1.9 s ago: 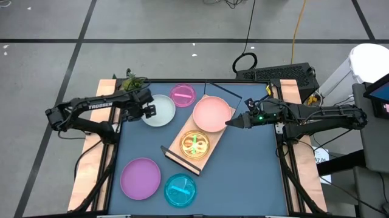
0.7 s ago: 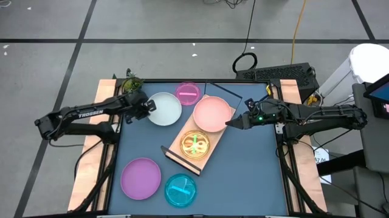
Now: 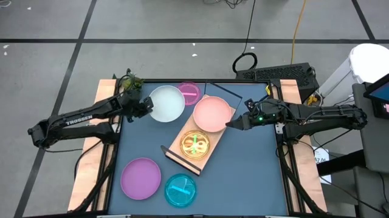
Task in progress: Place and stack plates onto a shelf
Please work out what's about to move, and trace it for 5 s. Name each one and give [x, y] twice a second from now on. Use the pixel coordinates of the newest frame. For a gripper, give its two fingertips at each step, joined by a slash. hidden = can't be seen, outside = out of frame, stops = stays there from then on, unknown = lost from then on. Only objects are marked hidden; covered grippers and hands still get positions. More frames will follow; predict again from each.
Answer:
white plate: [166, 104] [173, 101] [172, 88] [171, 90] [177, 94] [190, 104] [196, 109] [198, 110] [199, 110] [200, 110] [203, 111]
robot's left gripper: [152, 111]/[152, 110] [159, 109]/[160, 109] [159, 98]/[159, 98] [155, 94]/[155, 93] [159, 99]/[159, 99] [174, 106]/[175, 106] [179, 111]/[180, 111] [181, 111]/[181, 111] [181, 110]/[181, 109] [183, 111]/[184, 110] [187, 112]/[190, 111]
robot's right gripper: [226, 124]/[229, 123] [226, 127]/[229, 125] [227, 128]/[230, 126] [226, 121]/[229, 122] [226, 107]/[229, 114] [221, 106]/[226, 111] [220, 108]/[226, 109] [216, 113]/[221, 113] [215, 111]/[219, 111] [218, 110]/[219, 110] [220, 111]/[220, 111]

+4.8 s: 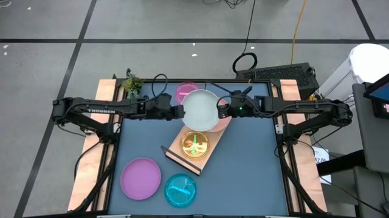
white plate: [201, 110] [207, 113] [212, 114] stops
robot's left gripper: [184, 113]/[185, 112] [186, 110]/[193, 109] [184, 104]/[191, 104] [184, 103]/[191, 103] [183, 104]/[190, 105] [182, 105]/[189, 106] [182, 105]/[189, 106] [181, 105]/[189, 106] [180, 107]/[188, 108] [180, 108]/[188, 109] [181, 113]/[188, 115]
robot's right gripper: [219, 110]/[219, 110] [220, 112]/[220, 112] [231, 113]/[231, 113] [232, 114]/[232, 114] [228, 117]/[228, 117] [229, 117]/[229, 117] [229, 117]/[229, 117] [228, 117]/[229, 117] [229, 118]/[230, 119] [226, 111]/[227, 112] [224, 113]/[224, 113]

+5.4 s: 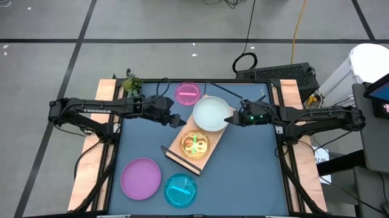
robot's left gripper: [179, 121]/[186, 123] [172, 130]/[177, 135] [157, 148]/[160, 156] [150, 176]/[151, 187] [163, 185]/[165, 196] [171, 177]/[174, 185] [170, 173]/[174, 180] [169, 174]/[173, 181] [169, 179]/[173, 186] [168, 179]/[171, 184] [170, 181]/[171, 182]
robot's right gripper: [224, 120]/[224, 120] [225, 131]/[225, 131] [227, 138]/[227, 138] [232, 151]/[232, 151] [236, 160]/[236, 160] [238, 165]/[238, 165] stops

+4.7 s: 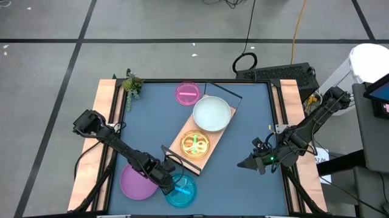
translucent teal plate: [181, 190] [180, 193] [182, 194] [179, 197] [178, 194] [188, 164] [198, 123] [194, 119] [190, 119] [189, 124] [190, 128]
robot's left gripper: [168, 179]/[170, 183] [171, 182]/[171, 182] [173, 182]/[173, 182] [171, 184]/[171, 184] [167, 182]/[167, 182] [177, 160]/[177, 160] [183, 116]/[183, 116] [179, 106]/[179, 106] [176, 111]/[177, 112] [175, 117]/[175, 117] [177, 119]/[177, 119]
robot's right gripper: [238, 165]/[238, 165] [238, 165]/[238, 165] [238, 165]/[238, 165] [238, 165]/[238, 165] [237, 162]/[237, 162] [237, 159]/[237, 159] [237, 157]/[237, 157] [236, 146]/[236, 146] stops

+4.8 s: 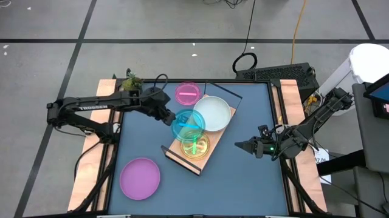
translucent teal plate: [188, 126] [191, 130] [194, 134] [194, 138] [194, 141] [194, 143] [193, 145] [192, 148] [188, 147] [190, 145] [191, 144]
translucent amber plate: [194, 145] [194, 145] [194, 145] [194, 145] [194, 145] [192, 148] [188, 152] [188, 152] [187, 152] [188, 150] [189, 148]
robot's left gripper: [175, 118]/[176, 118] [179, 122]/[179, 122] [181, 126]/[181, 126] [183, 130]/[183, 130] [183, 133]/[183, 133] [182, 133]/[182, 133] [183, 136]/[183, 136] [181, 140]/[181, 140] [178, 136]/[178, 136] [181, 133]/[181, 133] [182, 134]/[182, 134]

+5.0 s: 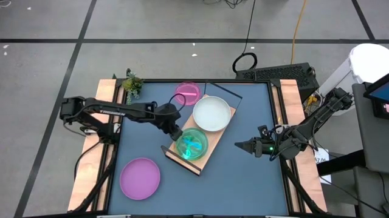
robot's left gripper: [182, 134]/[182, 134] [178, 136]/[178, 136] [177, 134]/[178, 135] [177, 134]/[179, 135] [168, 133]/[170, 134] [157, 133]/[158, 134] [144, 141]/[145, 144] [138, 143]/[137, 151] [142, 149]/[141, 157] [142, 156]/[141, 164] [140, 156]/[140, 161]

